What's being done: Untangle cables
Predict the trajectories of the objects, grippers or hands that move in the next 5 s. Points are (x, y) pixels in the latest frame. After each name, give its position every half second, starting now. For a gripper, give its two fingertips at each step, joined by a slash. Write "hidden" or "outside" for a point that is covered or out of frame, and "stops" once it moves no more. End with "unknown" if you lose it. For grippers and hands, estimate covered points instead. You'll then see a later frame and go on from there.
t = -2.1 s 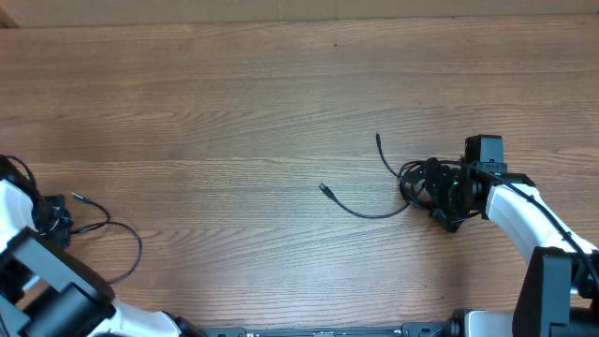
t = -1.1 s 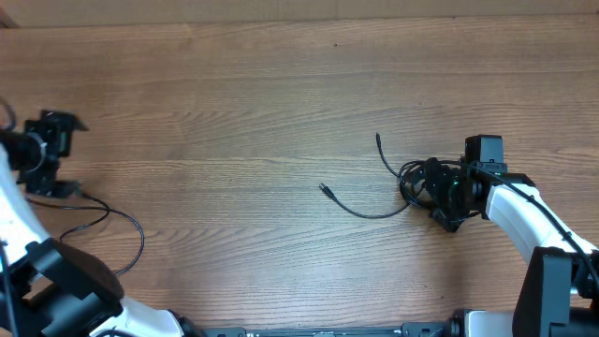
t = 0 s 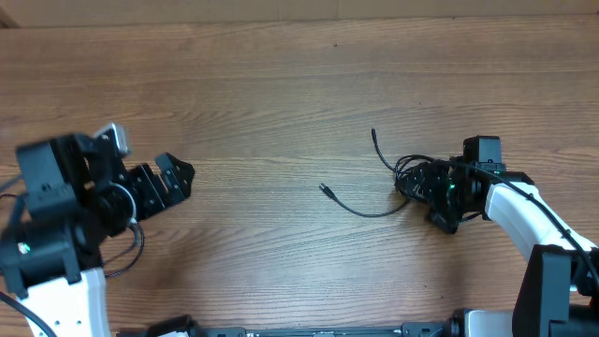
black cable with silver USB plug: (407, 173) (407, 173) (407, 173) (407, 173) (397, 171) (357, 175) (349, 192) (339, 206) (317, 223) (309, 223) (309, 223)
black cable with dark plugs: (392, 191) (392, 191) (392, 191) (392, 191) (385, 191) (354, 194) (344, 205) (333, 214) (312, 228) stops
robot's left gripper: (151, 190)/(194, 167) (214, 195)/(248, 186) (270, 210)/(309, 198) (272, 211)/(310, 196) (272, 211)/(310, 196) (281, 192)/(312, 188) (293, 197)/(323, 190) (296, 192)/(309, 181) (291, 200)/(292, 200) (252, 213)/(286, 189) (265, 233)/(290, 223)
robot's right gripper: (399, 186)/(426, 215) (373, 176)/(408, 192) (387, 167)/(416, 176) (385, 157)/(404, 165) (381, 165)/(382, 165) (356, 153)/(356, 153) (349, 168)/(349, 168) (329, 185)/(329, 185) (333, 188)/(337, 191) (340, 198)/(367, 213) (339, 208)/(373, 226)

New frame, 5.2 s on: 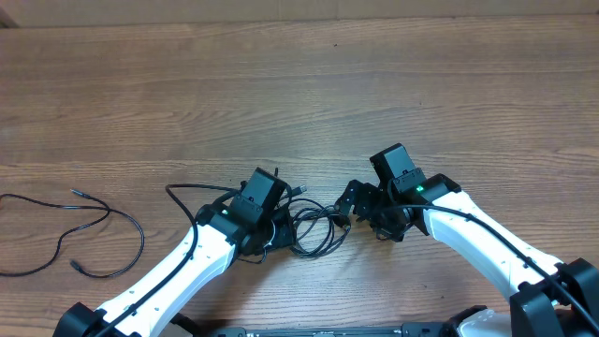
black cable with silver USB plug: (309, 223) (309, 223) (309, 208) (315, 191) (311, 186) (302, 185) (298, 200) stops
black cable with dark plugs: (308, 227) (308, 227) (310, 213) (319, 198) (316, 196) (308, 197) (300, 209) (301, 211) stops
robot's left gripper: (276, 237)/(292, 231) (276, 242)/(289, 236) (290, 235)/(290, 235) (301, 194)/(301, 194) (295, 174)/(295, 174) (228, 164)/(228, 164) (250, 187)/(250, 187) (277, 238)/(280, 236) (287, 241)/(292, 236) (279, 243)/(286, 234) (285, 243)/(291, 235)
robot's right gripper: (338, 208)/(374, 226) (338, 207)/(374, 226) (337, 208)/(373, 227) (325, 210)/(357, 229) (335, 208)/(350, 216) (336, 206)/(341, 208) (324, 205)/(338, 210) (337, 210)/(357, 218) stops

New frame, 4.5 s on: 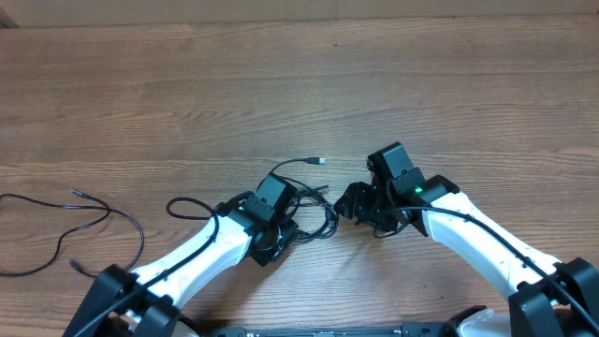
black cable with silver USB plug: (298, 203) (298, 202) (300, 196) (300, 194) (299, 193) (296, 191) (277, 177) (247, 165) (234, 174) (238, 186) (248, 188)
black cable with dark plugs: (301, 213) (303, 213) (305, 206) (304, 204) (303, 204) (300, 201) (273, 186) (241, 174) (237, 182) (243, 192) (254, 195)
robot's left gripper: (279, 244)/(286, 235) (286, 241)/(290, 236) (284, 230)/(284, 230) (280, 218)/(280, 218) (279, 219)/(279, 219) (277, 219)/(277, 219) (257, 202)/(257, 202) (242, 122)/(242, 122) (222, 153)/(222, 153) (219, 162)/(219, 162) (244, 166)/(245, 166)
robot's right gripper: (339, 208)/(359, 216) (339, 208)/(359, 216) (341, 214)/(363, 222) (323, 199)/(344, 202) (322, 208)/(328, 208) (304, 207)/(304, 207) (285, 221)/(285, 221) (306, 219)/(314, 221) (285, 221)/(299, 224) (288, 206)/(310, 216) (286, 185)/(297, 205)

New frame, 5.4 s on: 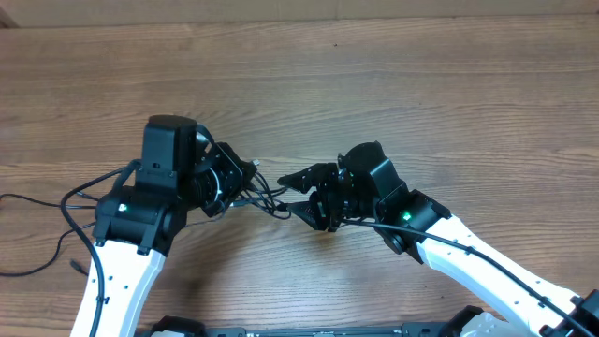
black cable with silver USB plug: (256, 189) (262, 192) (267, 195) (254, 180) (240, 183) (238, 182) (236, 175) (228, 171) (221, 171) stops
black cable with dark plugs: (264, 197) (277, 203) (291, 209) (311, 204) (319, 206) (320, 211) (316, 217) stops
robot's left gripper: (256, 170)/(256, 169) (275, 172)/(276, 171) (233, 159)/(233, 159) (161, 159)/(161, 158) (154, 162)/(154, 161) (131, 123)/(131, 123) (153, 122)/(153, 121) (177, 155)/(196, 128) (220, 160)/(260, 161) (224, 156)/(254, 172) (246, 149)/(271, 164)
robot's right gripper: (282, 184)/(289, 205) (284, 187)/(285, 191) (344, 224)/(344, 224) (433, 232)/(433, 232) (448, 233)/(448, 233) (506, 208)/(506, 209) (475, 179)/(479, 186) (400, 179)/(417, 192) (394, 181)/(416, 198) (395, 181)/(420, 200) (396, 181)/(422, 200)

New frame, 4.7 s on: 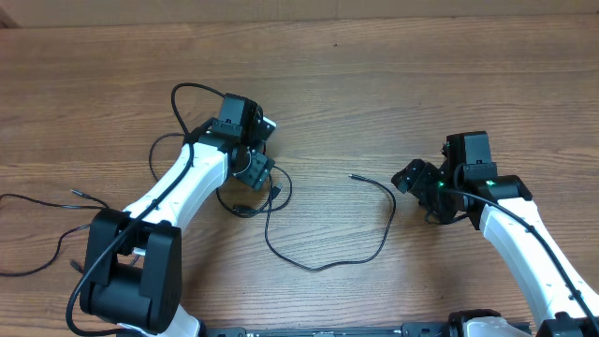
black cable with silver USB plug: (220, 171) (220, 171) (222, 169) (249, 138) (284, 131) (295, 145) (292, 150) (277, 148) (259, 140) (251, 133) (246, 129)
black cable with dark plugs: (314, 219) (315, 218) (315, 217) (311, 211) (315, 212) (319, 216) (317, 220) (326, 213) (349, 200) (377, 202) (394, 203)
robot's left gripper: (232, 153)/(261, 170) (250, 147)/(273, 161) (264, 153)/(265, 154) (256, 118)/(256, 118) (298, 129)/(298, 129) (308, 142)/(309, 142) (300, 147)/(300, 147) (285, 144)/(285, 144) (228, 136)/(228, 136) (214, 130)/(215, 129) (167, 65)/(168, 65)
robot's right gripper: (396, 181)/(422, 200) (396, 181)/(422, 201) (396, 181)/(422, 201) (373, 184)/(401, 199) (303, 199)/(328, 184) (303, 195)/(312, 189) (300, 187)/(326, 172) (315, 190)/(315, 190) (407, 172)/(407, 172) (420, 171)/(442, 187) (407, 166)/(441, 192)

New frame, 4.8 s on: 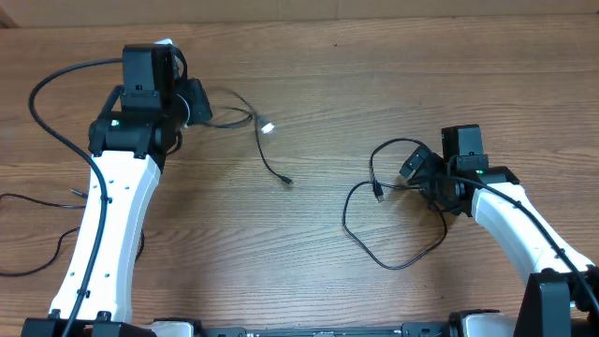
black cable with silver USB plug: (245, 128) (248, 131) (250, 133) (253, 136) (250, 128) (248, 120) (86, 84) (35, 81) (35, 74) (41, 88) (55, 108)
robot's left gripper: (188, 93)/(193, 92) (175, 108)/(219, 92) (219, 128)/(260, 132) (230, 134)/(274, 151) (234, 141)/(263, 151) (216, 120)/(216, 120) (51, 65)/(51, 65) (32, 86)/(32, 86) outside (9, 83)/(10, 83) (8, 123)/(37, 90)

